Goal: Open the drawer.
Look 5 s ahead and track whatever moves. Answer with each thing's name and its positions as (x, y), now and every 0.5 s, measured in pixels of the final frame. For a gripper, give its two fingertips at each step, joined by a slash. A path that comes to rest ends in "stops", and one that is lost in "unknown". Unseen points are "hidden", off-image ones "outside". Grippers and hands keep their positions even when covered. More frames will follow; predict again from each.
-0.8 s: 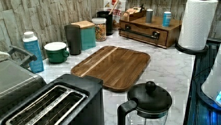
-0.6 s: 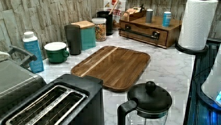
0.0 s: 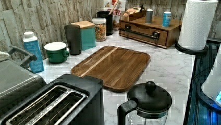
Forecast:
black robot gripper: outside (98, 6)/(113, 5) (112, 8)/(125, 7) (122, 13)/(134, 11) (128, 18)/(139, 14) (128, 22)/(138, 18) (128, 30)/(138, 25) (128, 36)/(137, 31) (129, 42)/(139, 36) (130, 44)/(139, 38) (127, 44)/(137, 38)

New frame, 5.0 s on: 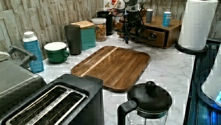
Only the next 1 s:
wooden drawer with black handle: (148, 31) (142, 34) (137, 36)
black robot gripper: (127, 44)/(137, 38) (120, 48)/(129, 42) (114, 51)/(124, 44)

